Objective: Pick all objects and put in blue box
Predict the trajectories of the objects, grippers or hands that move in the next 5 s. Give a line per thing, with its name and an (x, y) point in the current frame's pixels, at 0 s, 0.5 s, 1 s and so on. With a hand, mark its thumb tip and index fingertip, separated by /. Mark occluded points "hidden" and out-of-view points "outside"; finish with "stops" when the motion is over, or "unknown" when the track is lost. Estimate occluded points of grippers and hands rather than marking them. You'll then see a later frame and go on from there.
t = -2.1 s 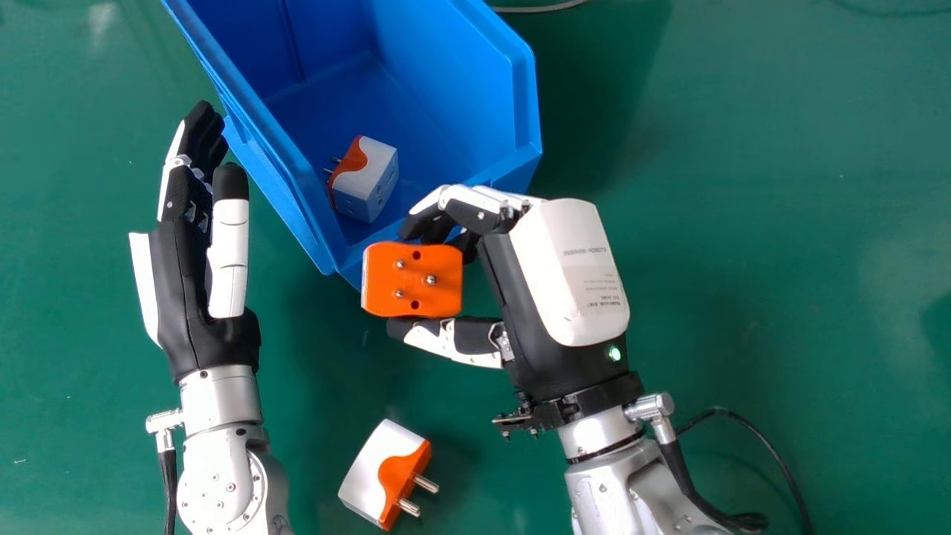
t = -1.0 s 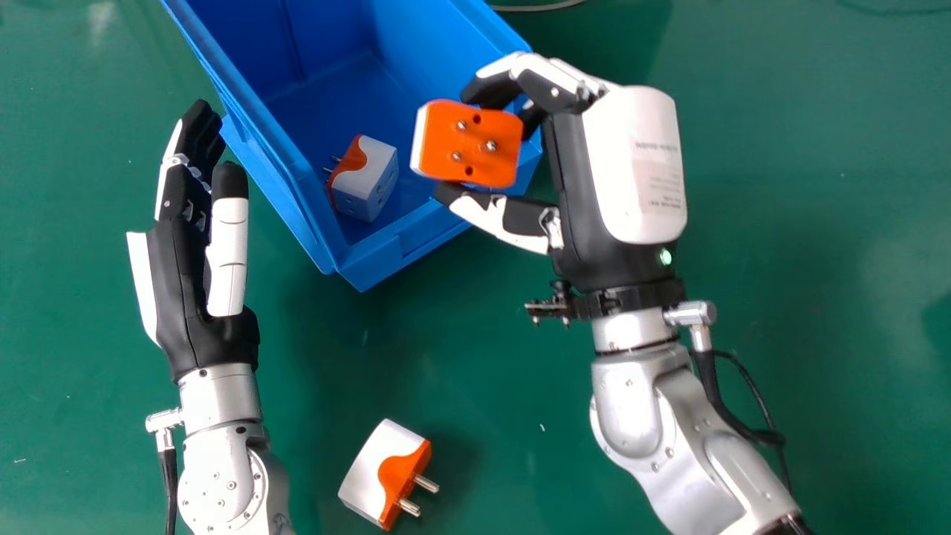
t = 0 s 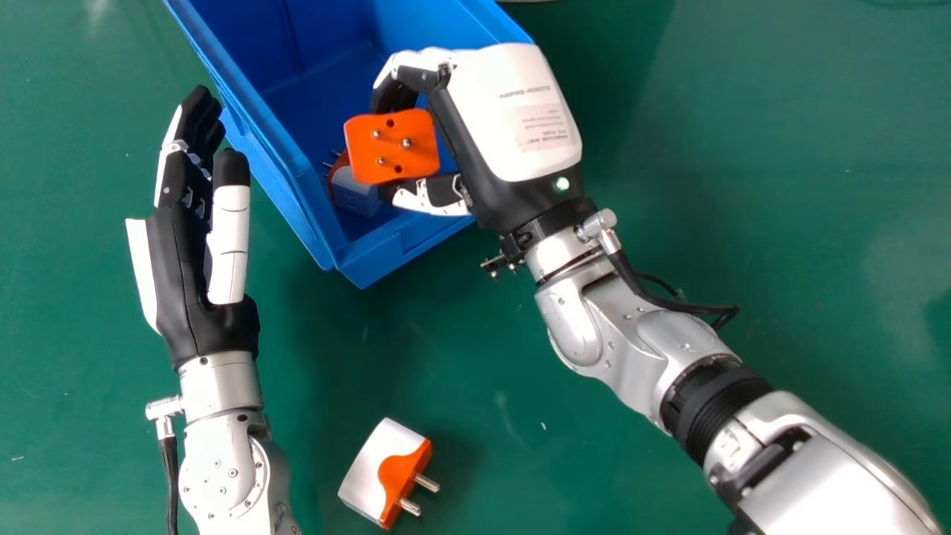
white and orange plug adapter: (392, 147) (392, 156) (397, 159) (409, 150) (411, 147) (404, 160) stops
right robot hand: (382, 192)/(374, 108) (387, 201)/(375, 119) (394, 205)/(374, 106) (406, 201)/(369, 58) (410, 200)/(372, 23) (414, 193)/(434, 17) (449, 216)/(538, 48) (510, 297)/(568, 116) (512, 373)/(535, 213) (496, 444)/(480, 280) (473, 486)/(407, 314)

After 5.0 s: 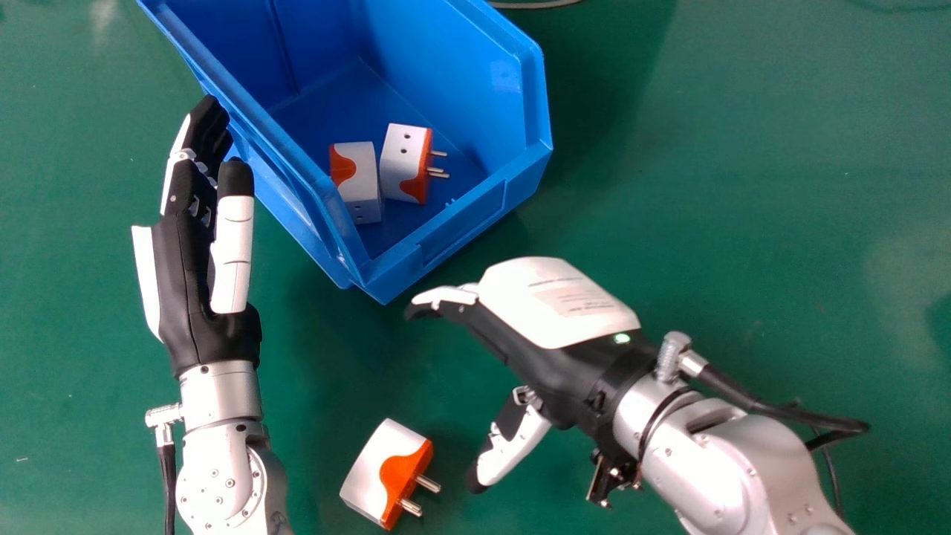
right robot hand: (473, 486)/(407, 314) (443, 492)/(373, 348) (439, 508)/(364, 380) (435, 525)/(356, 412) (428, 534)/(348, 436) (419, 534)/(340, 449) (396, 534)/(328, 450) (369, 534)/(313, 442) (360, 534)/(308, 438) (371, 534)/(323, 450) (426, 534)/(351, 446)

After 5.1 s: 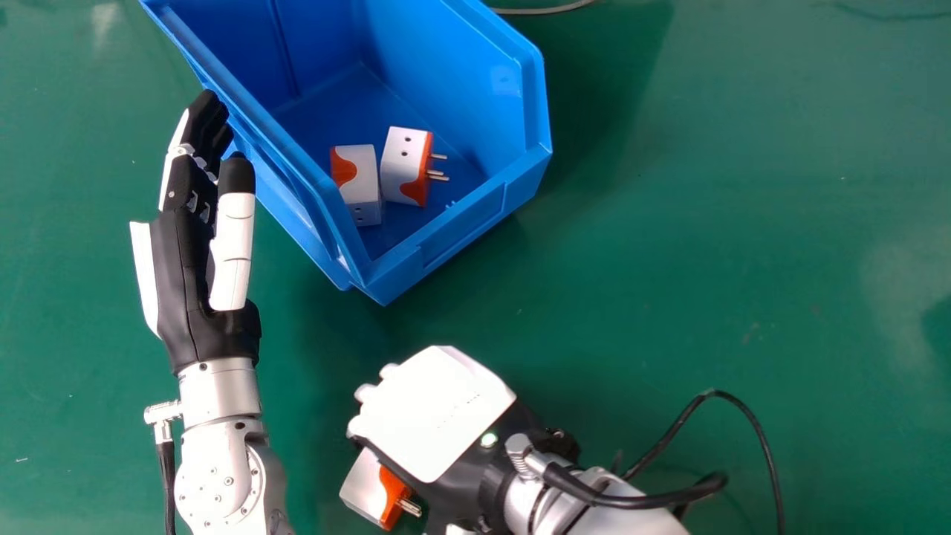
white and orange plug adapter: (386, 474) (386, 474) (386, 474) (384, 475) (372, 478) (368, 479) (382, 426) (426, 376) (475, 329) (496, 265) (487, 201)
right robot hand: (440, 534)/(357, 444) (451, 534)/(353, 424) (445, 534)/(341, 422) (432, 534)/(334, 427) (406, 529)/(339, 446) (394, 529)/(339, 447) (394, 487)/(358, 389) (424, 440)/(404, 336) (461, 394)/(456, 289) (475, 330)/(482, 222) (462, 268)/(478, 159)

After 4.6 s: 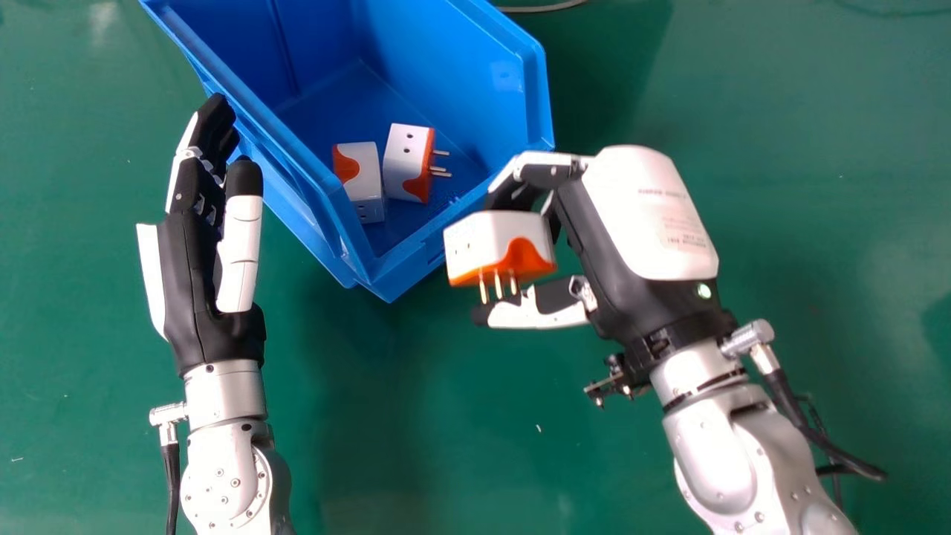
white and orange plug adapter: (499, 251) (484, 189) (448, 179) (411, 169) (385, 163) (374, 163) (364, 162) stops
right robot hand: (477, 317)/(486, 208) (458, 256)/(475, 147) (431, 242)/(438, 140) (405, 228)/(400, 132) (387, 216)/(370, 110) (380, 207)/(353, 64) (374, 197)/(335, 18) (386, 155)/(404, 0) (419, 102)/(543, 0) (529, 91)/(734, 0) (633, 82)/(853, 0)

